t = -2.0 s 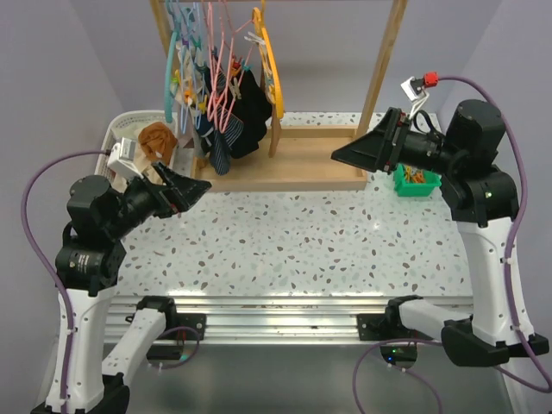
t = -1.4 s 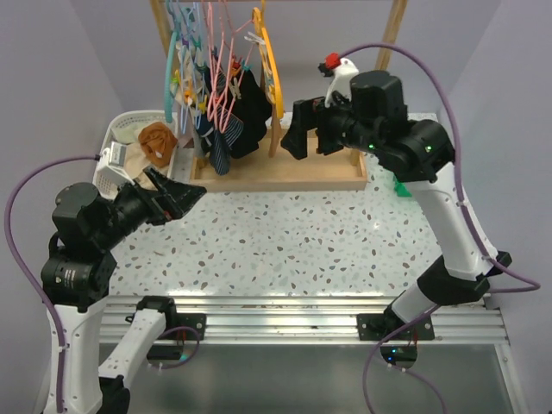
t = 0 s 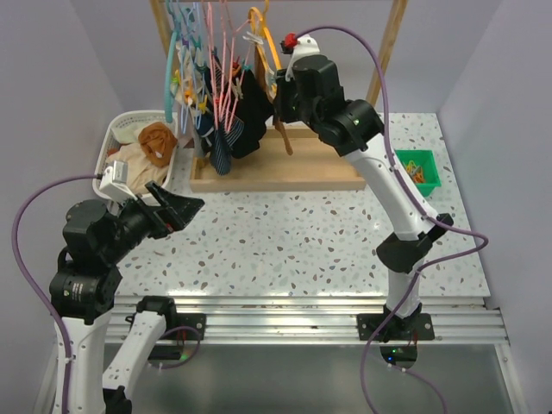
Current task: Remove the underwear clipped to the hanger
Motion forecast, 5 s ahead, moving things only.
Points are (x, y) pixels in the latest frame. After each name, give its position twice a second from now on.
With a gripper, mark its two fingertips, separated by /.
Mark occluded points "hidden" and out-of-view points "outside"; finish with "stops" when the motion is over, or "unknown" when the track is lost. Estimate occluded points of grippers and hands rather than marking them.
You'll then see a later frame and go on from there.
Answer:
orange hanger: (267, 52) (273, 50) (296, 45) (314, 43) (330, 45) (335, 110) (325, 201) (315, 213) (316, 215) (319, 216) (322, 216)
brown underwear: (273, 102) (278, 100) (287, 98) (318, 103) (323, 112) (338, 180) (346, 253) (332, 264) stops
white clothespin: (253, 39) (259, 39) (284, 39) (302, 36) (314, 49) (318, 129) (301, 217) (294, 230) stops
teal clothespin: (270, 76) (278, 73) (298, 69) (316, 65) (334, 69) (344, 137) (342, 219) (333, 232) (333, 233) (336, 235) (339, 235)
robot's left gripper: (179, 207)/(202, 200) (179, 208)/(201, 200) (183, 209)/(205, 201) (188, 203)/(209, 194) (192, 196)/(213, 188) (196, 195)/(217, 188) (221, 211)/(238, 208) (261, 246)/(278, 235) (271, 245)/(289, 226) (286, 235)/(297, 219) (298, 231)/(300, 228)
robot's right gripper: (278, 101)/(283, 100) (284, 92)/(289, 91) (306, 82)/(312, 81) (316, 81)/(322, 81) (338, 58)/(344, 58) (355, 129)/(360, 128) (355, 215)/(359, 214) (344, 230)/(348, 229) (345, 233)/(349, 231) (350, 236)/(354, 235) (352, 237)/(356, 235)

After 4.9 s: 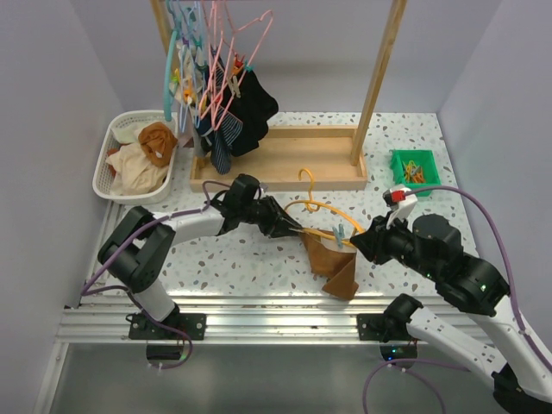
orange hanger: (321, 217) (331, 210) (330, 207) (326, 204) (324, 202) (326, 200) (326, 200) (327, 198) (330, 195) stops
brown underwear: (332, 265) (333, 260) (331, 257) (330, 258) (331, 258) (331, 258) (330, 258) (332, 255) (335, 251) stops
white clothespin: (297, 230) (297, 228) (281, 242) (272, 261) (272, 268) stops
teal clothespin: (338, 235) (346, 232) (346, 230) (340, 228) (338, 226) stops
robot's left gripper: (297, 232)/(300, 227) (298, 231)/(299, 230) (287, 233)/(289, 232) (267, 244)/(287, 233) (306, 241)/(325, 229) (317, 229)/(336, 214) (321, 225)/(338, 212) (323, 227)/(326, 224) (303, 242)/(321, 224) (326, 238)/(341, 218) (337, 230)/(342, 221)

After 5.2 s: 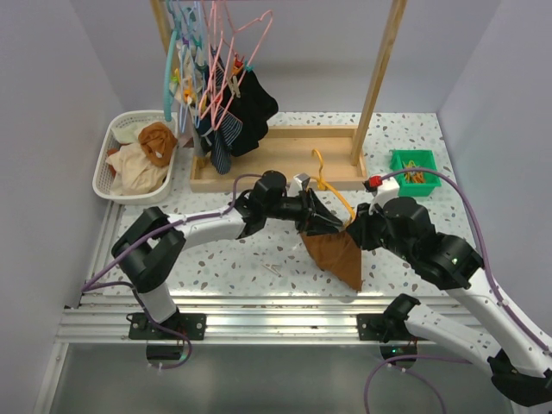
orange hanger: (329, 193) (330, 193) (333, 192) (351, 154) (348, 69) (347, 32) (342, 47) (340, 48) (337, 52) (331, 53) (342, 49)
teal clothespin: (337, 225) (336, 226) (313, 248) (311, 246) (310, 246) (310, 246) (310, 246) (310, 246) (310, 246) (308, 243) (294, 242)
robot's left gripper: (338, 230)/(341, 224) (337, 230)/(337, 230) (303, 236)/(317, 223) (275, 230)/(296, 224) (254, 243)/(277, 238) (249, 241)/(273, 237) (247, 242)/(271, 238) (248, 237)/(272, 234) (251, 241)/(277, 240) (240, 236)/(267, 235) (240, 231)/(266, 233)
robot's right gripper: (348, 228)/(352, 226) (349, 227)/(354, 226) (351, 226)/(356, 225) (373, 197)/(378, 195) (364, 123)/(370, 122) (346, 69)/(353, 68) (343, 86)/(350, 86) (358, 175)/(397, 174) (341, 257)/(371, 259) (337, 271)/(338, 272) (336, 227)/(336, 227)

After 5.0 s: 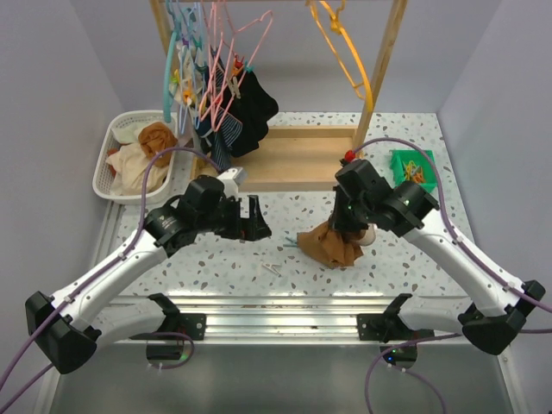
orange hanger: (343, 49) (339, 51) (325, 53) (322, 51) (321, 50) (318, 50) (325, 52) (320, 50) (326, 52) (329, 53) (324, 53)
brown underwear: (335, 244) (289, 244) (277, 240) (231, 225) (198, 208) (175, 191) (168, 183) (163, 175) (160, 175) (160, 176) (163, 178)
teal clothespin: (293, 242) hidden hidden (293, 242) (293, 242) (293, 242) (301, 242) (317, 241) hidden (411, 173) (411, 173)
robot's left gripper: (244, 229)/(270, 232) (280, 218)/(292, 244) (286, 230)/(286, 231) (235, 205)/(236, 205) (185, 191)/(186, 191) (169, 166)/(170, 166) (168, 160)/(169, 160) (157, 148)/(158, 148) (155, 150)/(155, 149) (156, 150)/(156, 150) (159, 152)/(159, 152)
robot's right gripper: (332, 225)/(332, 225) (291, 226)/(291, 226) (277, 218)/(288, 218) (302, 241)/(331, 240) (290, 250)/(312, 238) (285, 248)/(298, 236) (291, 243)/(293, 241) (345, 210)/(349, 210) (421, 158)/(425, 160) (400, 157)/(423, 169) (288, 257)/(309, 244)

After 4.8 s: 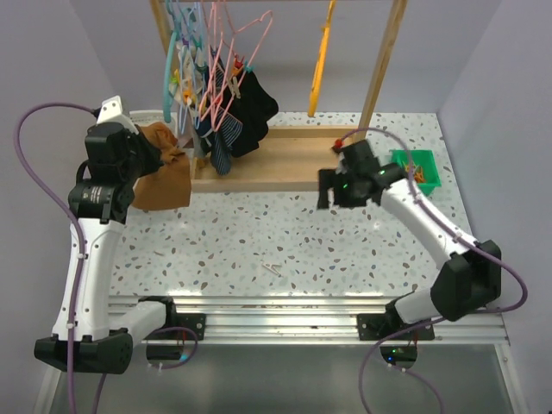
orange hanger: (323, 53) (326, 53) (339, 53) (331, 53) (338, 52) (335, 52) (332, 52) (340, 51) (340, 52) (342, 51) (333, 53)
brown underwear: (162, 177) (166, 181) (165, 183) (165, 183) (167, 178) (171, 167) (171, 161) (149, 168) (138, 171) (142, 171) (143, 171)
white clothespin: (272, 268) (272, 268) (272, 268) (287, 257) (312, 238) hidden hidden (412, 172) hidden (412, 172) (412, 172)
robot's left gripper: (157, 151)/(157, 151) (160, 156)/(161, 155) (159, 158)/(160, 157) (159, 158)/(159, 158) (154, 149)/(155, 149) (164, 142)/(164, 141) (164, 137)/(165, 137) (133, 143)/(134, 142) (115, 138)/(115, 138) (139, 155)/(139, 155) (126, 165)/(147, 146)
robot's right gripper: (321, 206)/(345, 205) (267, 277)/(285, 258) (260, 272)/(271, 256) (270, 268)/(272, 266) (364, 195)/(367, 195) (416, 181)/(418, 182) (414, 162)/(419, 165) (404, 154)/(429, 171) (373, 177)/(400, 194) (367, 200)/(396, 214) (368, 208)/(398, 220)

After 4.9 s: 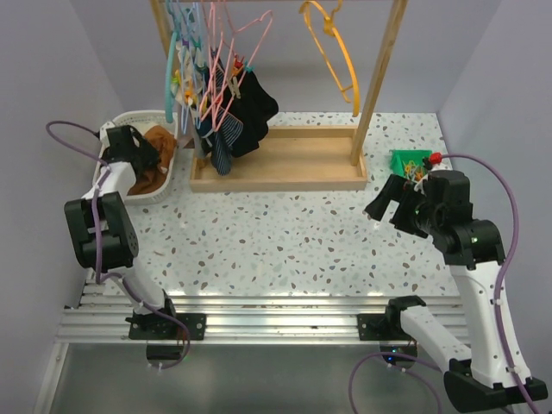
robot's left gripper: (131, 172)/(151, 155) (116, 157)/(139, 135) (128, 154)/(152, 133) (130, 168)/(156, 149) (122, 189)/(149, 169) (122, 202)/(149, 182) (124, 203)/(152, 184) (131, 203)/(158, 184) stops
robot's right gripper: (368, 208)/(398, 219) (371, 199)/(403, 210) (326, 221)/(348, 221) (264, 184)/(290, 174) (219, 113)/(253, 111) (212, 103)/(242, 105) (211, 110)/(237, 113) (241, 107)/(265, 109) (254, 102)/(277, 103) (222, 128)/(248, 124) (215, 119)/(242, 119)

